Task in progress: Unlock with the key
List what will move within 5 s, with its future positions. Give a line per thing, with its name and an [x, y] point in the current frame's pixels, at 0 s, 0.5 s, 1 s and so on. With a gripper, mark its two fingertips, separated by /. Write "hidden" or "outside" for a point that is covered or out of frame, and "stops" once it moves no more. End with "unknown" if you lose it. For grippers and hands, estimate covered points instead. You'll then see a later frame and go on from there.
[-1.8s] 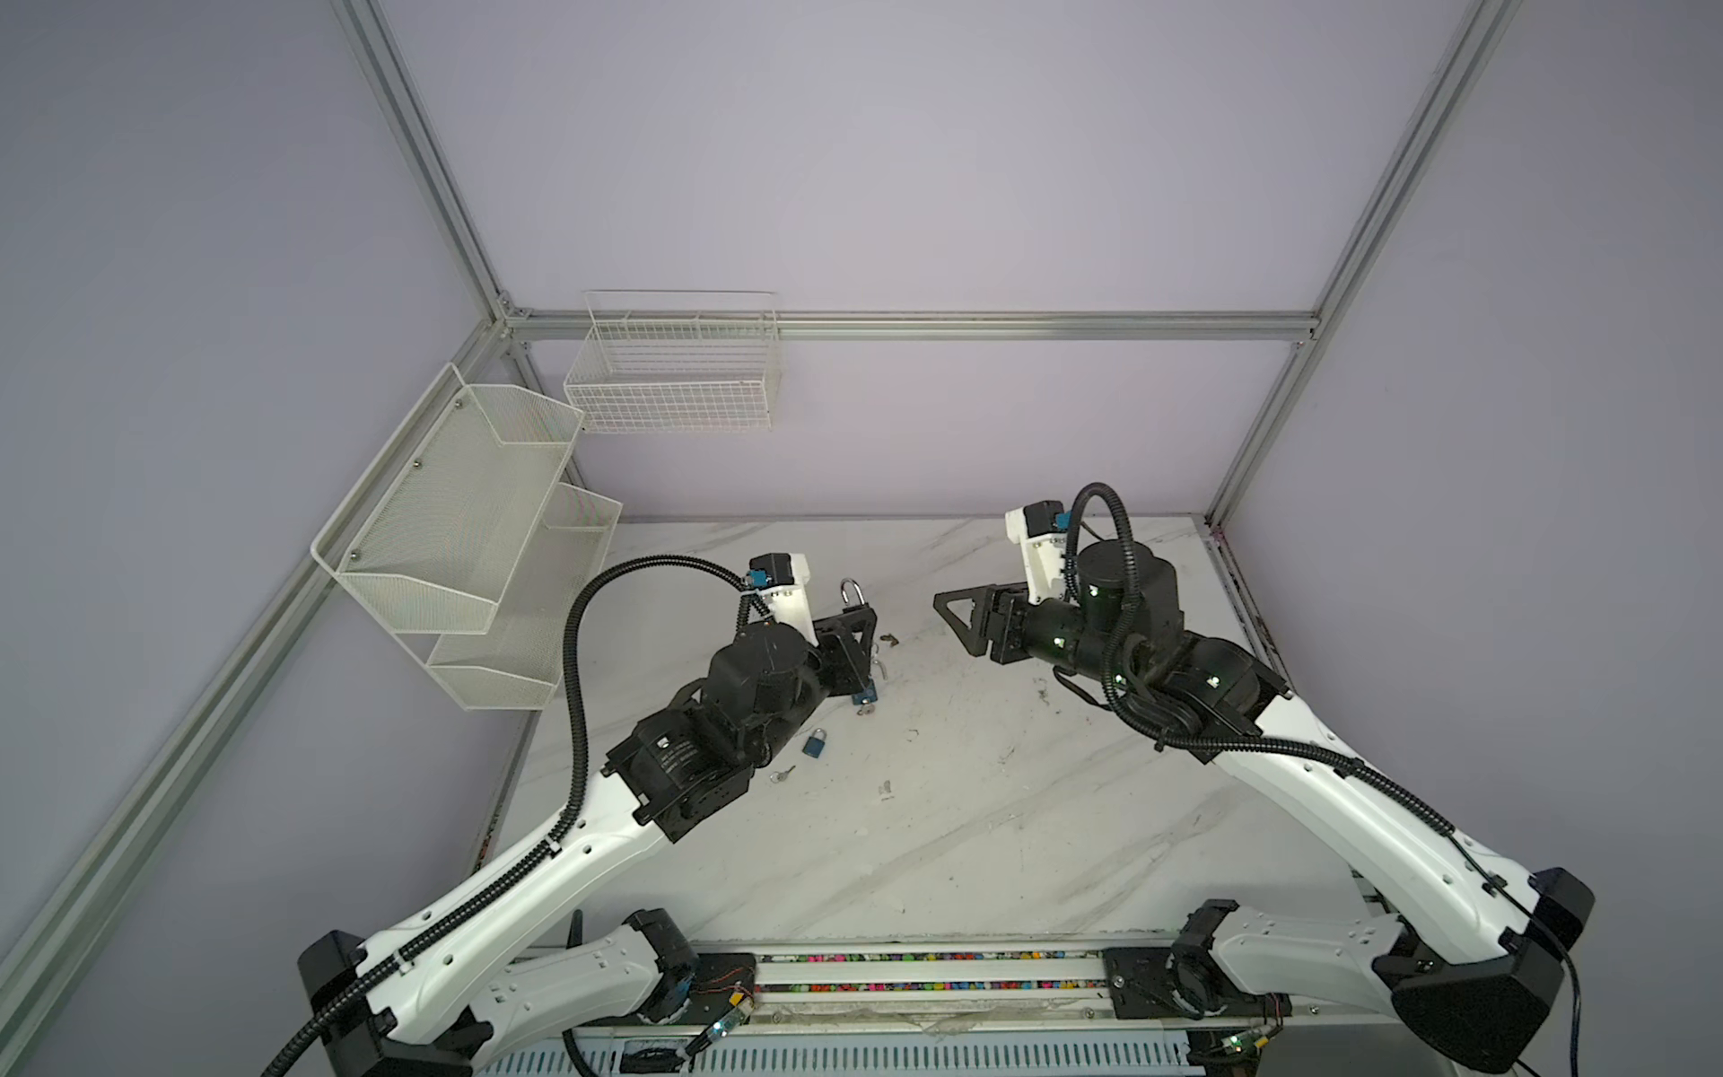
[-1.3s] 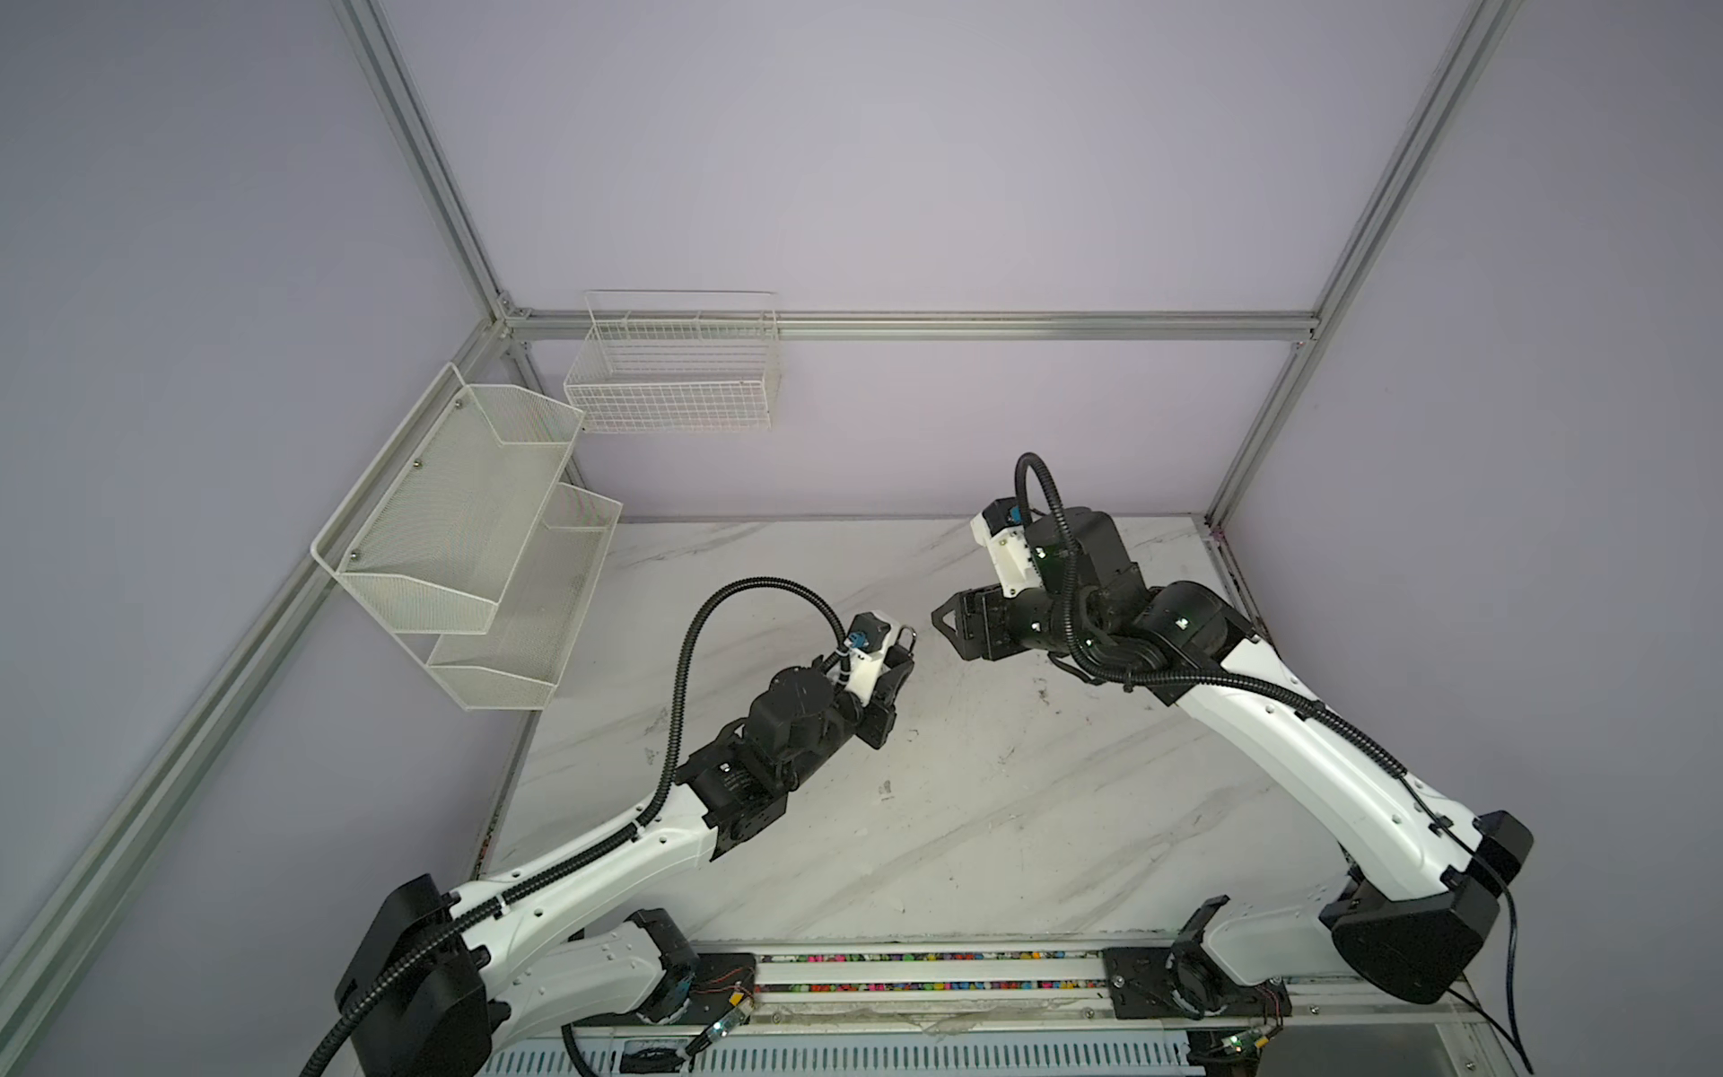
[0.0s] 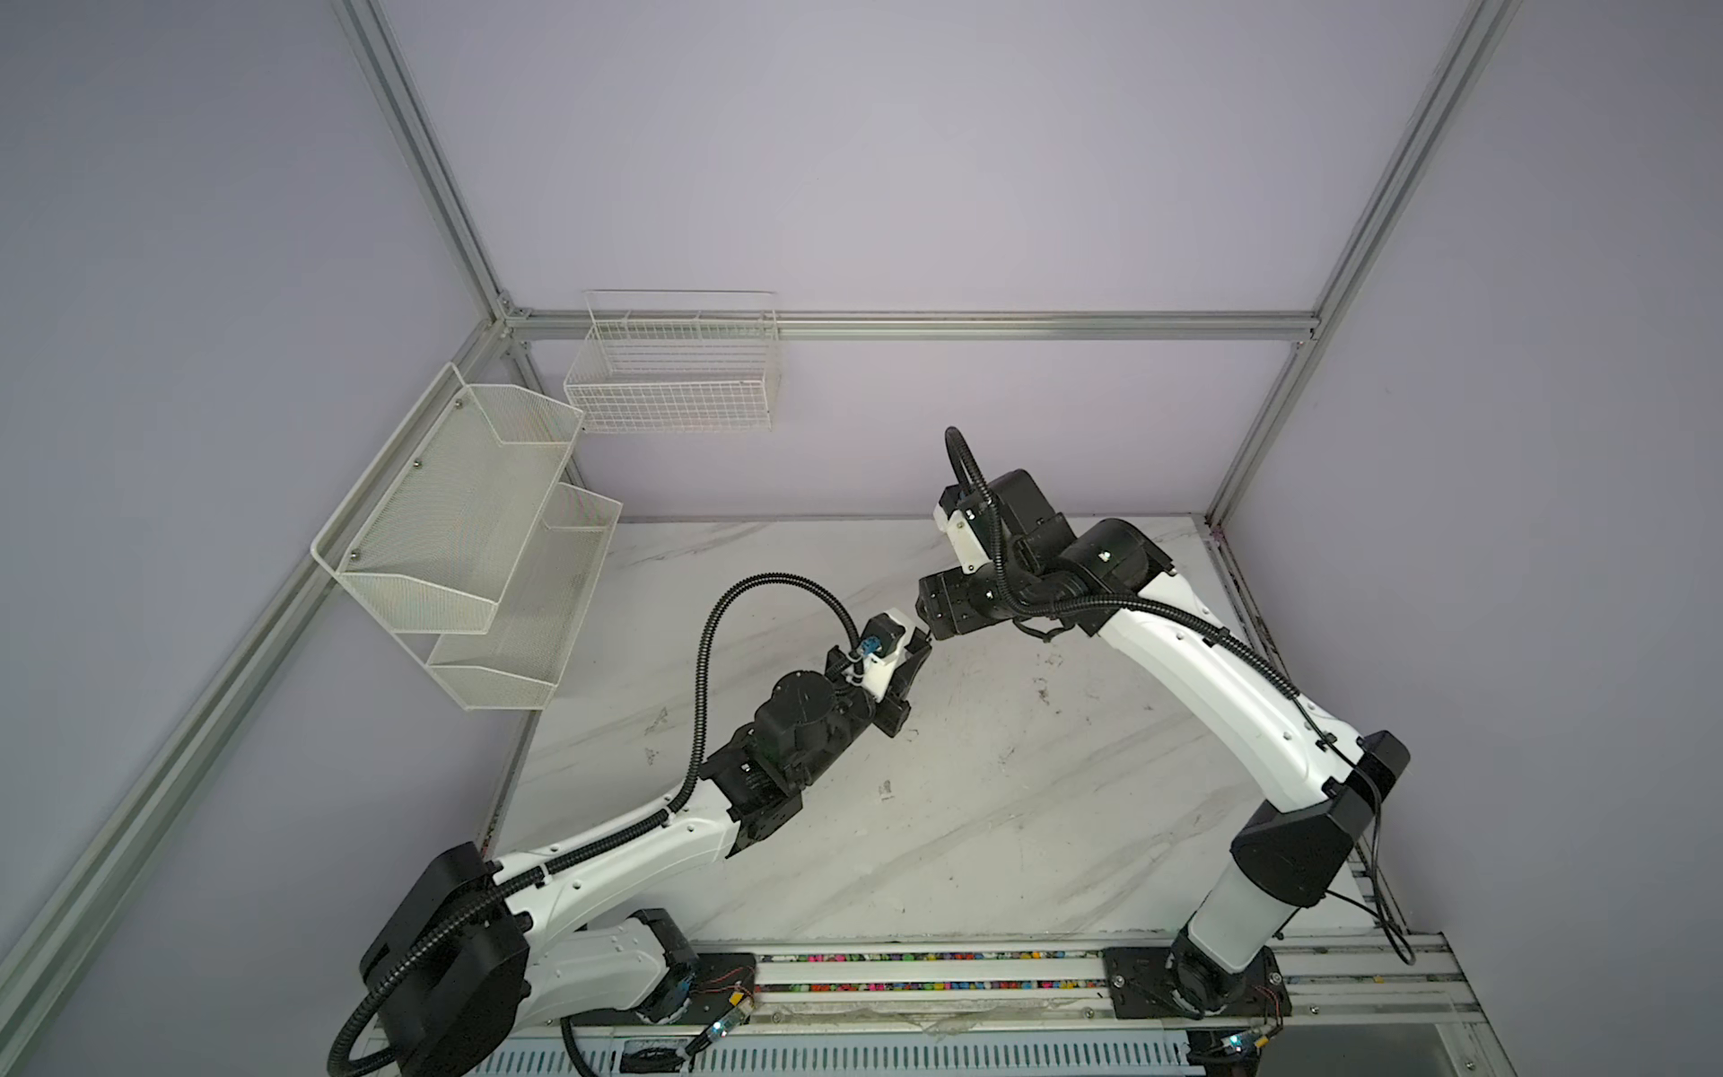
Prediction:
black padlock: [918, 644] [927, 642] [932, 641] [937, 641] hidden hidden hidden [953, 697] hidden [953, 697] [953, 697]
robot's left gripper: [909, 632]/[927, 647] [912, 631]/[930, 646] [909, 636]/[927, 649] [939, 648]/[958, 650] [958, 681]/[977, 680] [946, 699]/[964, 698] [938, 703]/[972, 699] [882, 647]/[922, 634] [732, 661]/[781, 640] [684, 700]/[731, 672] [653, 720]/[700, 687]
robot's right gripper: [919, 610]/[974, 592] [939, 616]/[995, 602] [978, 594]/[1042, 580] [1014, 536]/[1092, 537] [1000, 503]/[1069, 517] [997, 479]/[1060, 500] [992, 468]/[1048, 492] [978, 507]/[1033, 526] [871, 653]/[923, 658] [796, 758]/[842, 756] [758, 765]/[798, 762]

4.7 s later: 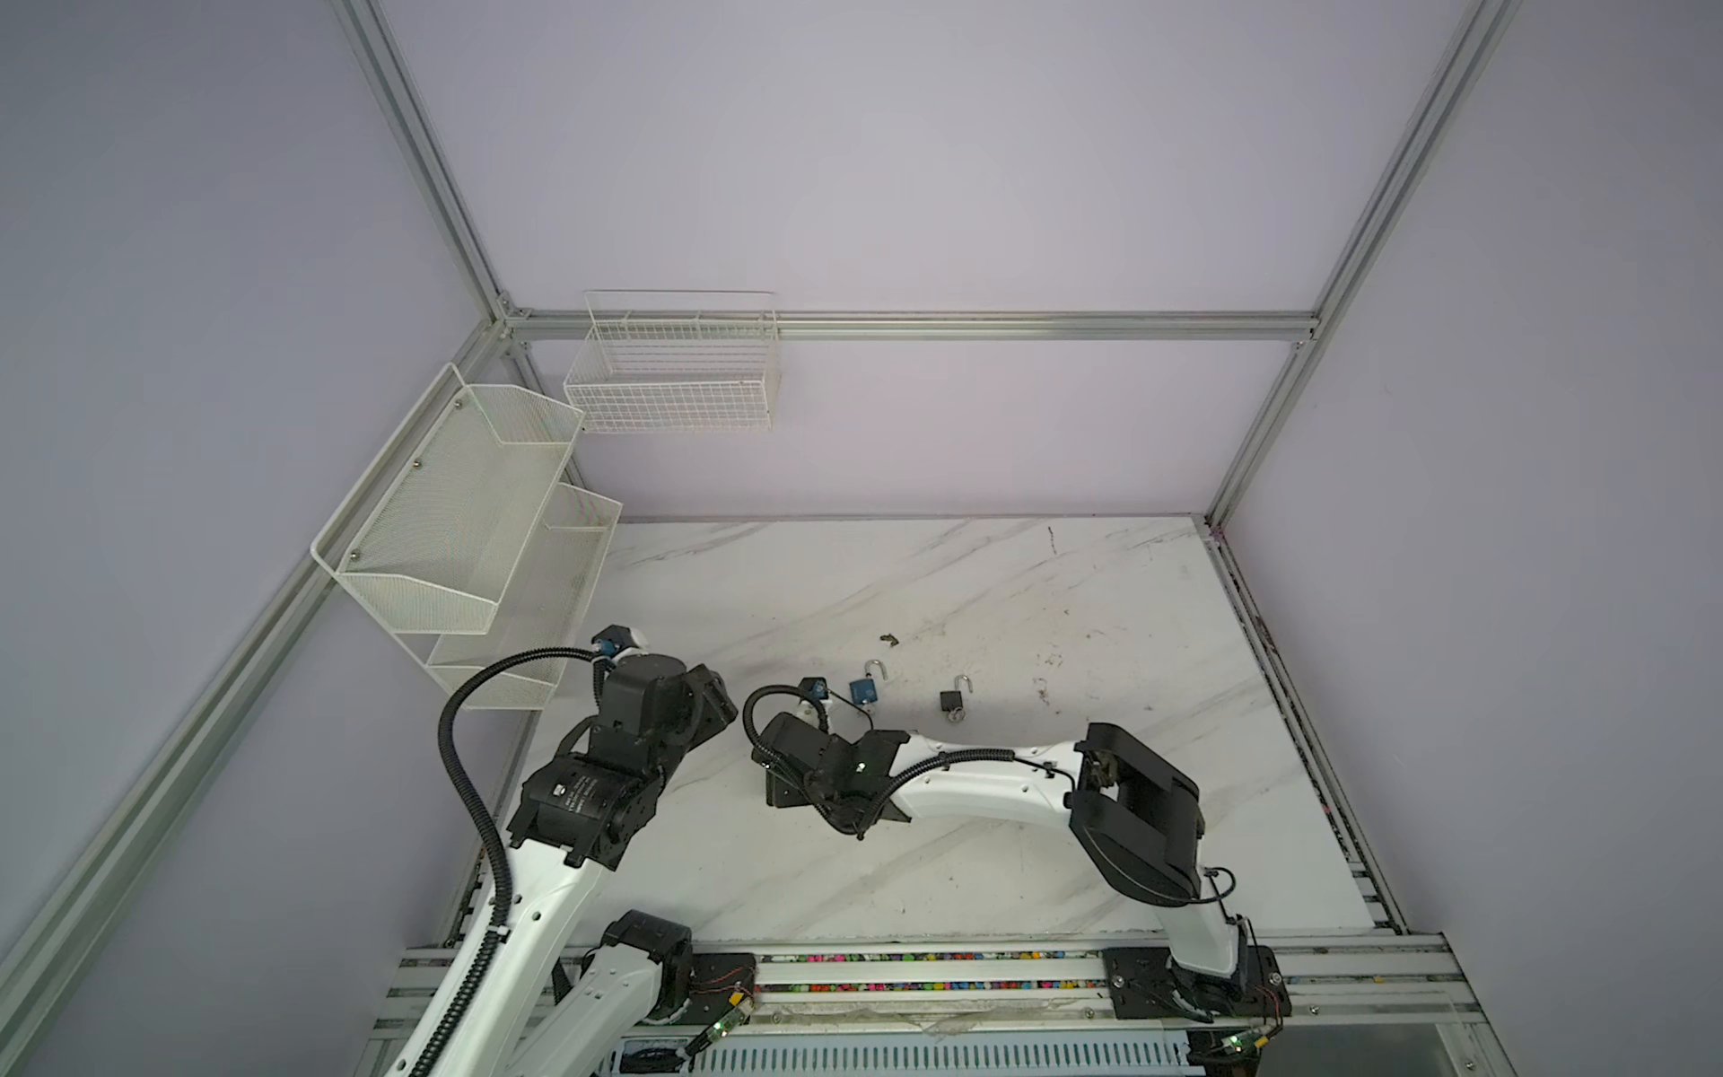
robot's left gripper: [673, 708]/[720, 678] [642, 727]/[690, 692] [632, 741]/[679, 702] [634, 744]/[678, 704] [629, 749]/[674, 709] [633, 754]/[676, 713] [633, 754]/[677, 713] [637, 753]/[679, 712] [645, 756]/[683, 713] [714, 726]/[744, 689] [792, 684]/[816, 661]
robot's right gripper: [770, 768]/[815, 765] [757, 765]/[793, 760] [775, 775]/[804, 767] [808, 790]/[837, 780] [790, 783]/[816, 774] [790, 785]/[810, 776] [792, 780]/[805, 774] [797, 774]/[800, 773] [827, 767]/[830, 766] [839, 719]/[842, 717] [855, 708]/[857, 705]

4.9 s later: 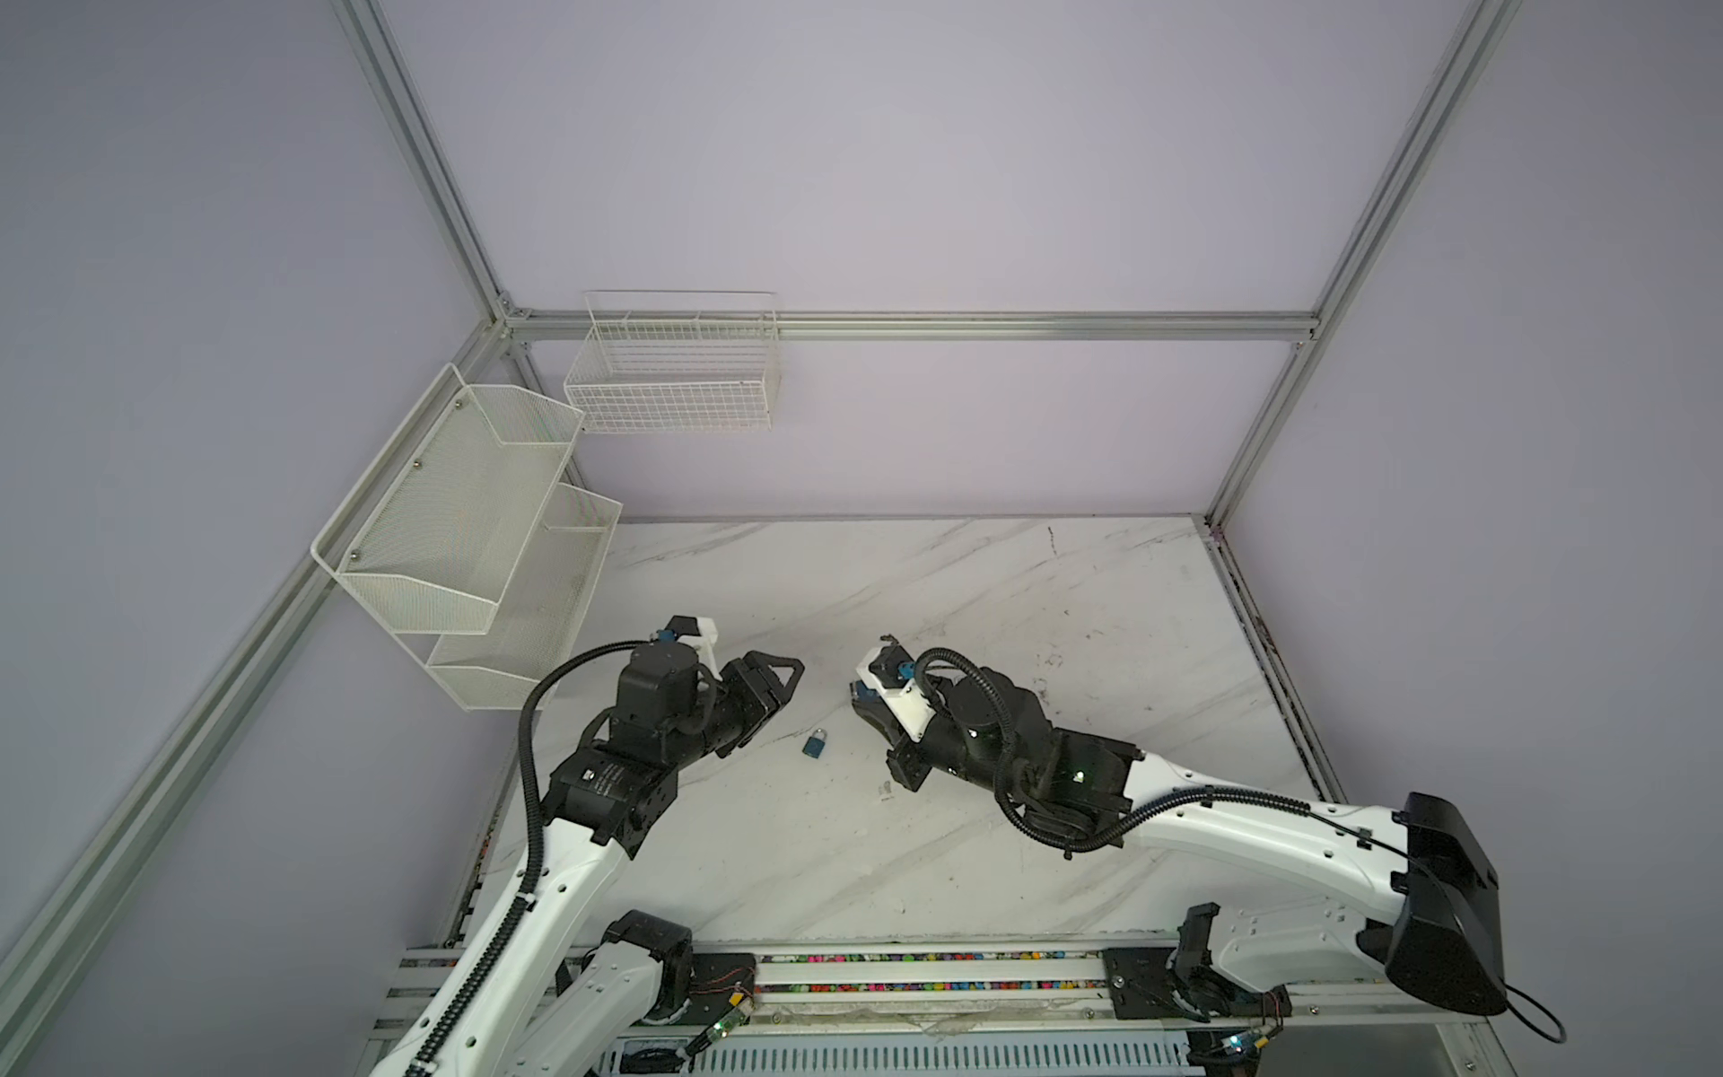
robot's left gripper: [777, 692]/[802, 665] [844, 671]/[860, 663] [840, 663]/[857, 658] [854, 667]/[865, 664] [857, 676]/[862, 674] [858, 674]/[860, 674] [852, 643]/[854, 643] [870, 585]/[872, 585] [879, 574]/[880, 574] stops
robot's right gripper: [855, 709]/[857, 707] [849, 710]/[850, 707] [851, 712]/[852, 709] [851, 713]/[852, 710] [851, 711]/[853, 708] [852, 710]/[854, 707] [851, 706]/[877, 667] [889, 629]/[901, 616] [877, 622]/[879, 620] stops

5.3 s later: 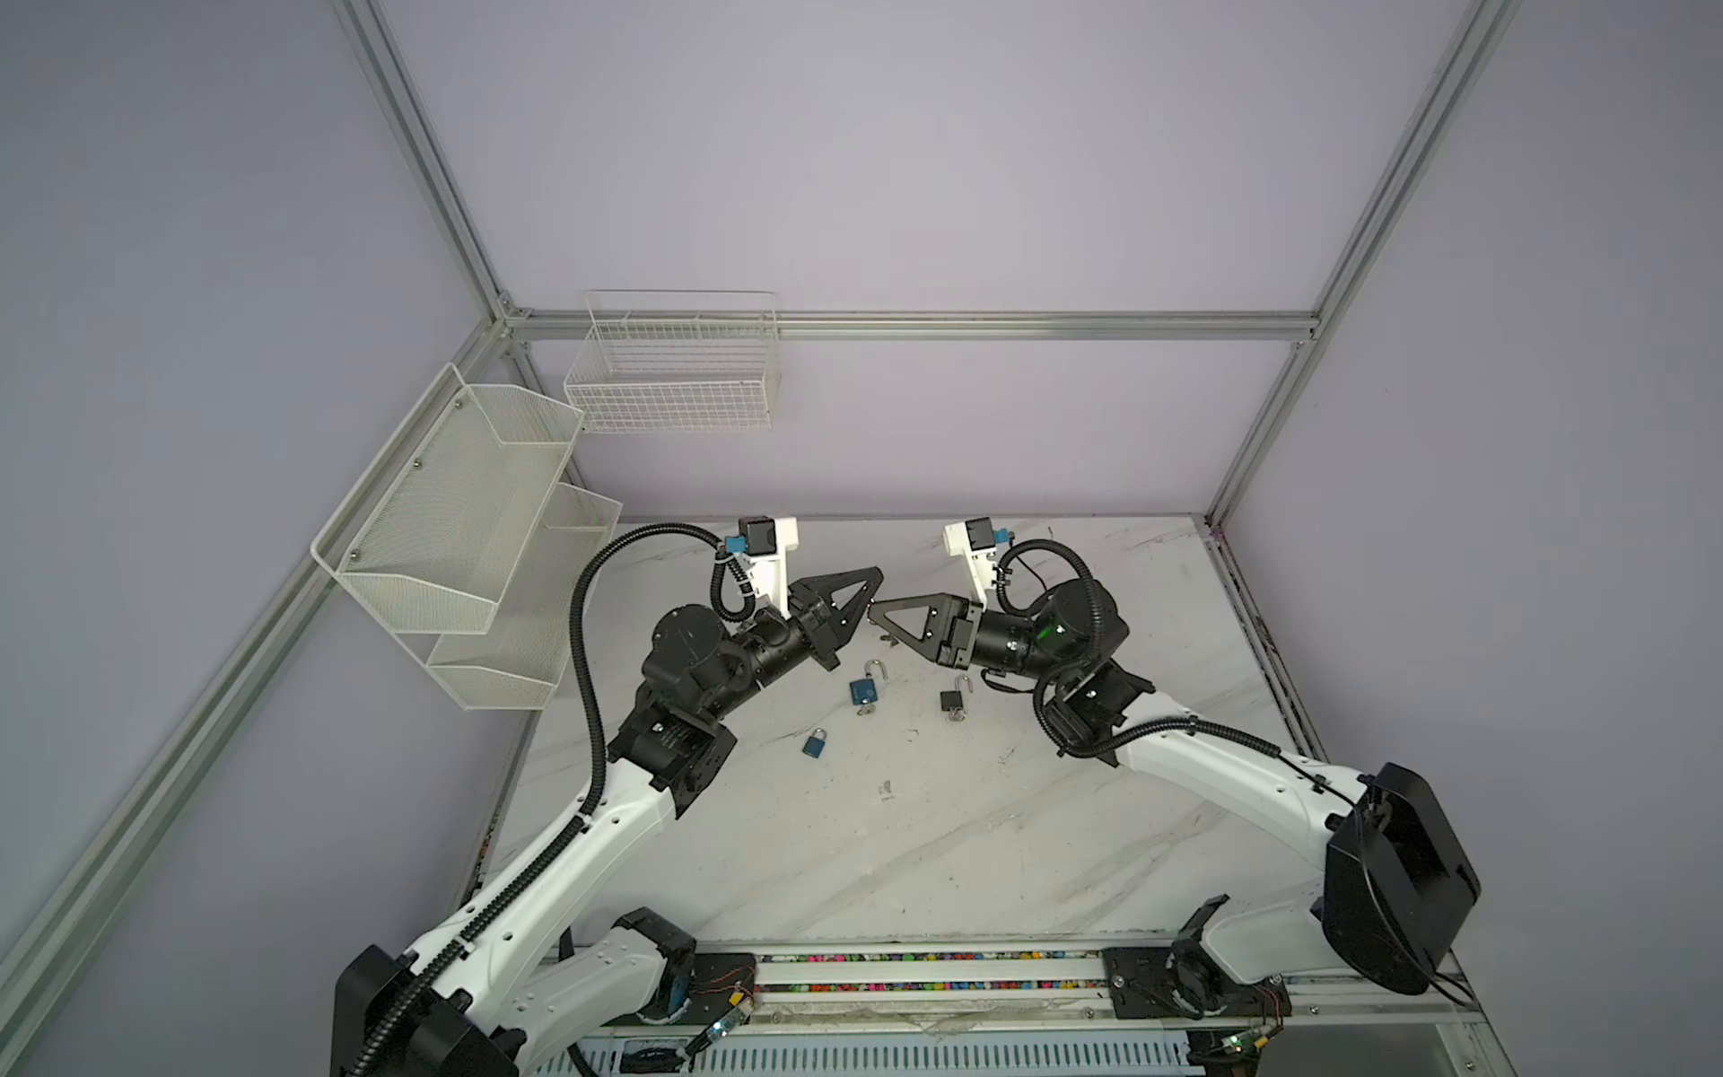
small silver key: [872, 606] [871, 605] [881, 605] [911, 626] [928, 660] stops
robot's left gripper: [879, 574]/[881, 575] [876, 572]/[878, 573] [864, 572]/[882, 580] [791, 626]/[827, 619] [788, 700]/[832, 688] [798, 710]/[841, 699] [801, 731]/[842, 722] [809, 750]/[842, 743] stops
robot's right gripper: [871, 611]/[871, 611] [871, 610]/[871, 610] [875, 610]/[875, 610] [915, 638]/[917, 638] [936, 674]/[937, 674] stops

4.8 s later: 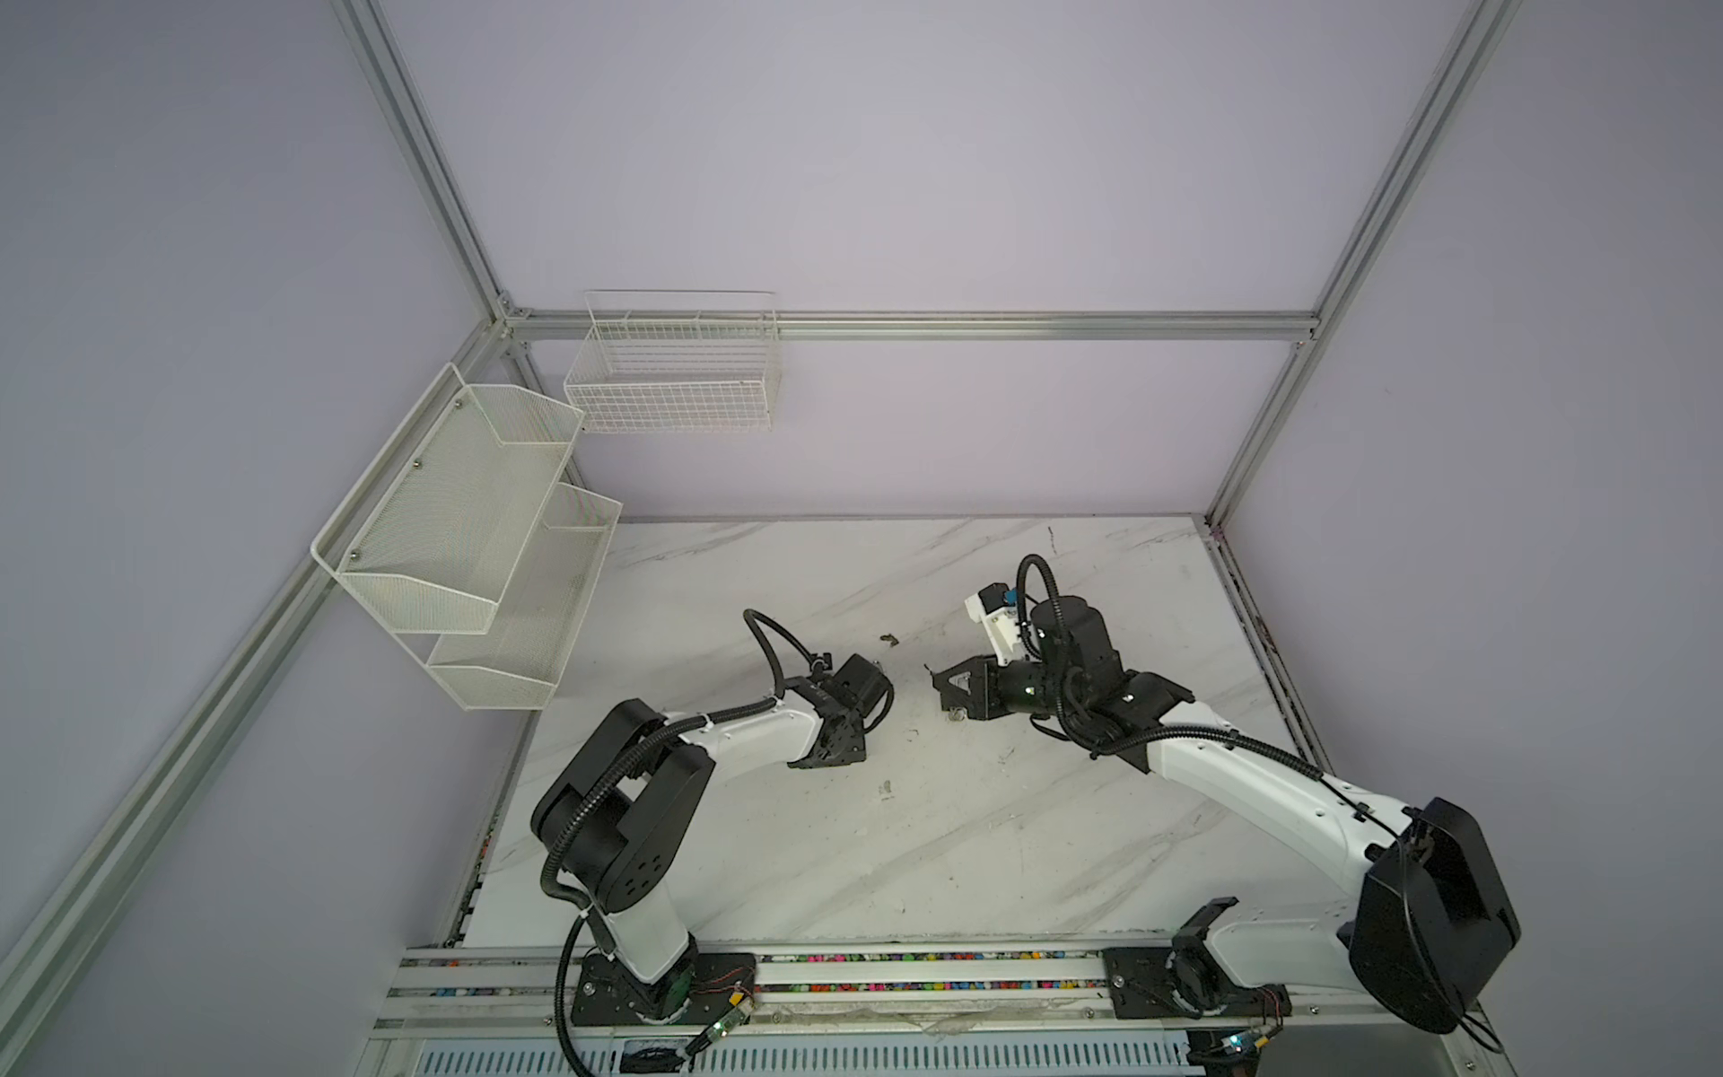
small silver key: [929, 668] [941, 675] [909, 690] [873, 705] [852, 708] hidden hidden hidden hidden hidden hidden
robot's left gripper: [818, 750]/[834, 749] [819, 744]/[833, 741] [830, 704]/[844, 696] [830, 682]/[842, 673] stops
robot's right gripper: [934, 682]/[936, 682] [946, 688]/[949, 688] [916, 721]/[918, 720] [867, 733]/[870, 733] [852, 718]/[855, 717] [850, 710]/[853, 709] [843, 709]/[845, 708] [847, 702]/[850, 701] stops

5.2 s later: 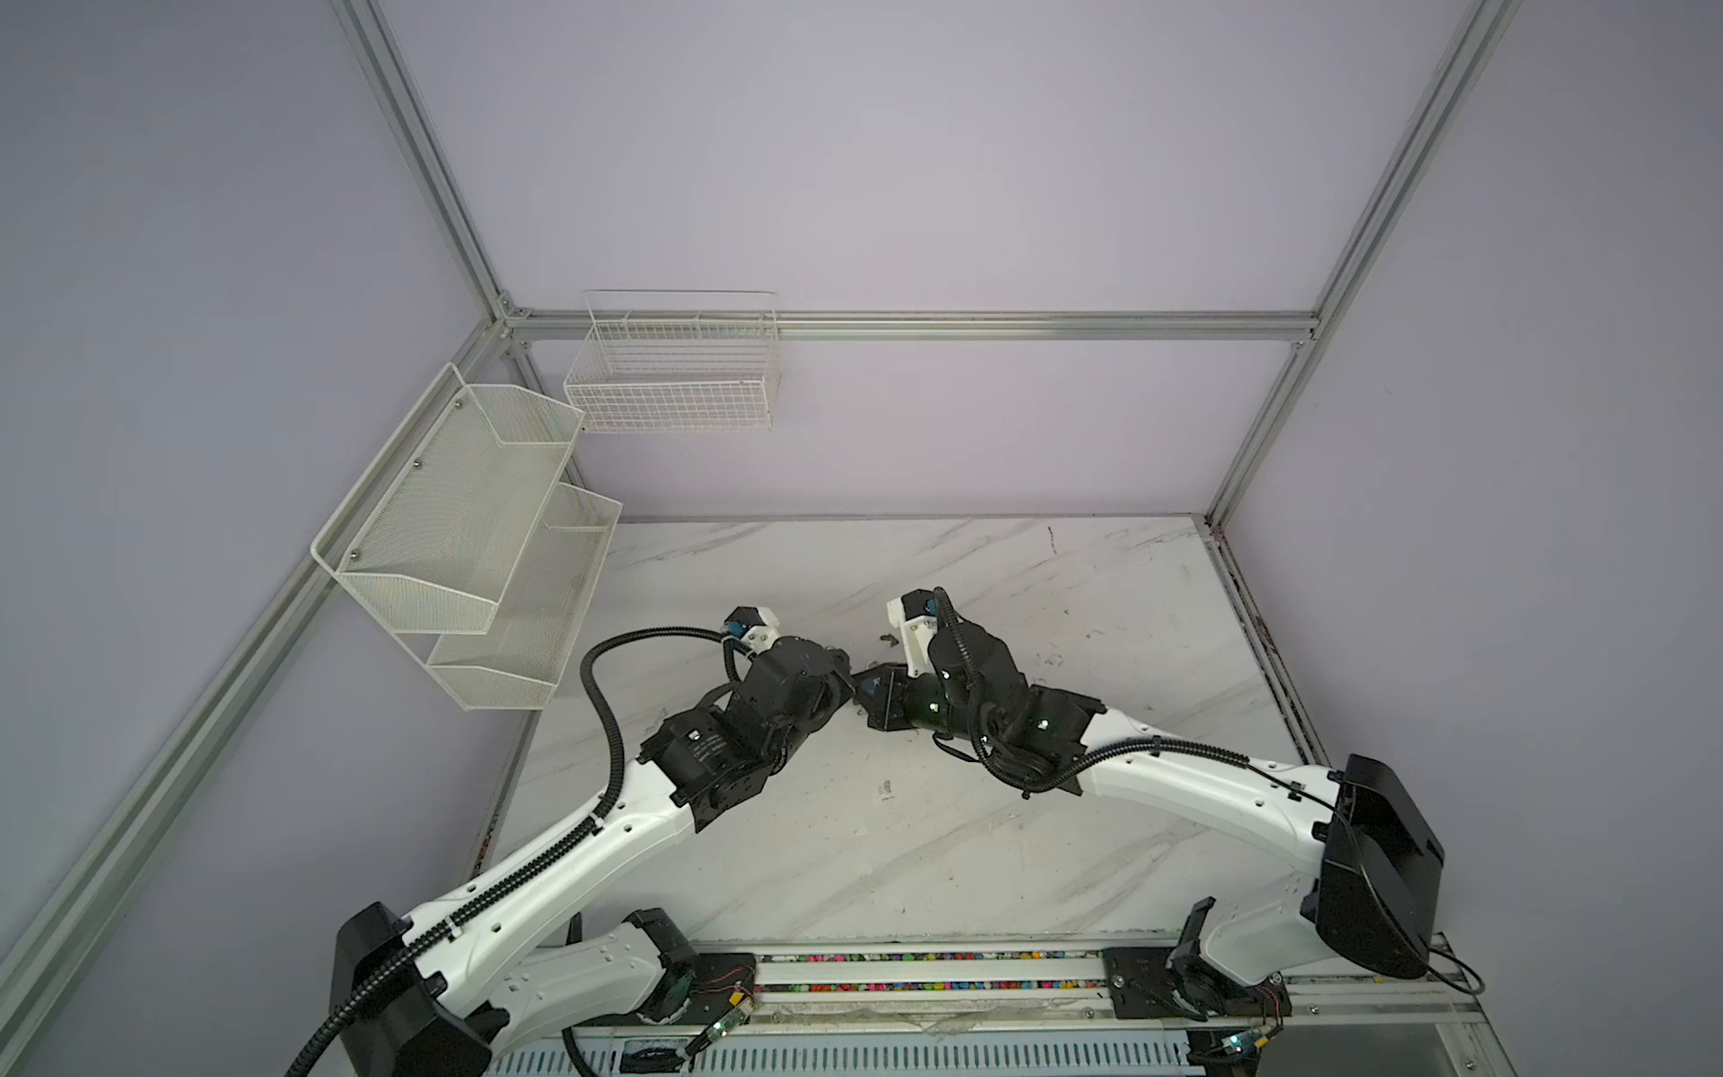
small blue padlock: hidden hidden [834, 635] [842, 643] [853, 648] [877, 647] [889, 642] stops
robot's left gripper: [836, 671]/[847, 661] [842, 663]/[853, 653] [843, 644]/[852, 634] [843, 646]/[854, 637] [843, 657]/[858, 652] [865, 647]/[880, 655] [888, 641]/[903, 651] stops
robot's right gripper: [847, 680]/[849, 680] [853, 670]/[855, 670] [849, 654]/[851, 655] [855, 658]/[856, 659] [882, 638]/[898, 643] [904, 615]/[936, 608] [901, 612]/[939, 597] [889, 612]/[929, 596] [887, 613]/[929, 596] [889, 618]/[935, 600] [898, 617]/[943, 601]

